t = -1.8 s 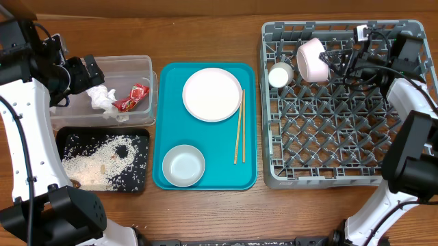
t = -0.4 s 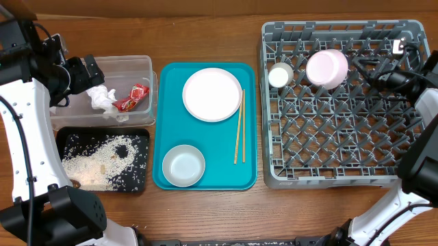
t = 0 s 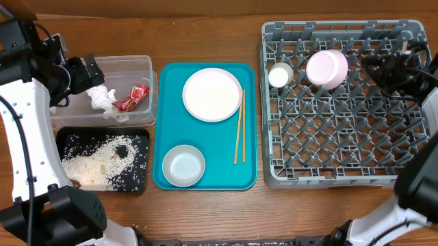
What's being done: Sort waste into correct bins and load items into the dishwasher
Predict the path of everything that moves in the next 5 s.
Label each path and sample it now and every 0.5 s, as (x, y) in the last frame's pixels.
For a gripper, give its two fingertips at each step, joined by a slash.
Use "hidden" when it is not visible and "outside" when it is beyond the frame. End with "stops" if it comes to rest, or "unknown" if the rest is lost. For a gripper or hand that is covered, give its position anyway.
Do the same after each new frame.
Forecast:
pale pink plate: (212, 94) (212, 94) (212, 94) (212, 94) (212, 94) (212, 94) (213, 94) (212, 93) (239, 81) (272, 72) (297, 86)
robot's right gripper: (361, 60)/(362, 62) (274, 62)/(279, 62) (206, 106)/(216, 102) (201, 117)/(215, 111) (198, 119)/(211, 109) (194, 114)/(203, 105) (198, 119)/(202, 114) (195, 113)/(195, 113) (190, 90)/(190, 90) (265, 68)/(265, 68) (291, 70)/(291, 70)

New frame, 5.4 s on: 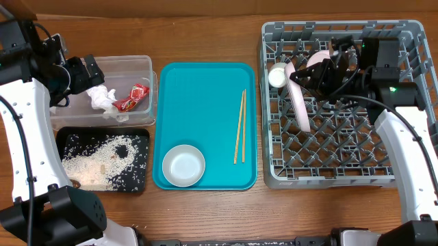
pale pink plate: (297, 97) (295, 98) (294, 98) (294, 98) (296, 99) (309, 99) stops
robot's right gripper: (292, 77)/(292, 77) (300, 80)/(301, 81) (309, 77)/(318, 84) (288, 69)/(299, 73) (283, 84)/(297, 85) (295, 83)/(310, 83) (289, 79)/(304, 78) (242, 100)/(254, 98) (231, 121)/(242, 121) (233, 126)/(241, 126) (233, 128)/(241, 129)

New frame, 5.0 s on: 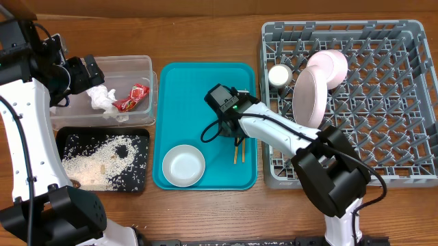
wooden chopstick: (239, 127) (237, 128) (239, 128) (254, 118) (266, 122) (279, 126) (274, 135) stops
robot's right gripper: (233, 128)/(241, 129) (233, 130)/(238, 130) (236, 131)/(236, 131) (256, 115)/(256, 115) (292, 109)/(293, 109) (293, 108)/(296, 108) (276, 104)/(279, 104) (237, 113)/(247, 113) (229, 119)/(240, 119) (232, 121)/(244, 121) (234, 122)/(245, 121)

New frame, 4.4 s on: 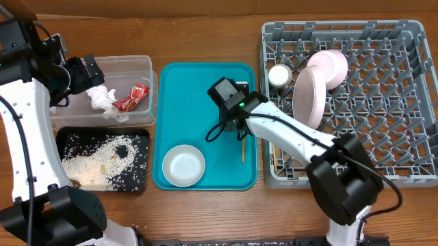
pale pink plate: (309, 99) (309, 99) (309, 99) (304, 99) (298, 99) (294, 99) stops
wooden chopstick: (244, 126) (242, 126) (241, 126) (244, 125) (248, 122) (276, 116) (318, 109) (318, 111) (314, 113) stops
robot's right gripper: (231, 120)/(242, 120) (234, 121)/(245, 121) (235, 123)/(244, 123) (239, 124)/(239, 124) (241, 121)/(241, 121) (269, 104)/(270, 104) (327, 100)/(327, 100) (314, 106)/(323, 106) (309, 110)/(322, 110) (308, 93)/(322, 94) (235, 94)/(248, 92)

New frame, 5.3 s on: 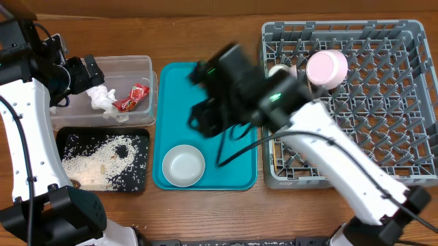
light grey bowl: (183, 165) (183, 165) (183, 165) (183, 165) (190, 159) (199, 151) (207, 152) (253, 120) (320, 86) (330, 86) (326, 94)
robot's right gripper: (188, 129)/(200, 123) (168, 167)/(179, 159) (165, 170)/(177, 162) (162, 187)/(172, 178) (178, 177)/(185, 172) (186, 169)/(193, 164) (189, 163)/(190, 163) (226, 120)/(226, 120) (328, 83)/(328, 83) (333, 77)/(333, 77) (330, 84)/(330, 85)

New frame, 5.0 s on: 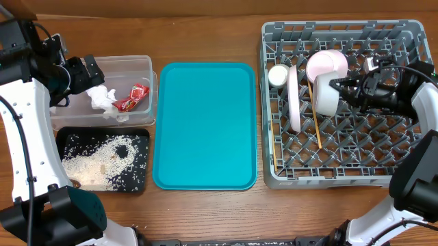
light grey bowl: (326, 94) (331, 103) (333, 103) (334, 101) (334, 99) (328, 96) (326, 97) (331, 99) (330, 101) (326, 101) (326, 102)
robot's right gripper: (330, 84)/(330, 85) (338, 94)/(338, 95) (343, 94)/(343, 94) (345, 93)/(345, 93) (349, 86)/(349, 87) (332, 86)/(332, 86) (333, 87)/(333, 87) (341, 90)/(341, 91) (341, 89)/(341, 89) (334, 91)/(334, 91) (340, 92)/(339, 93)

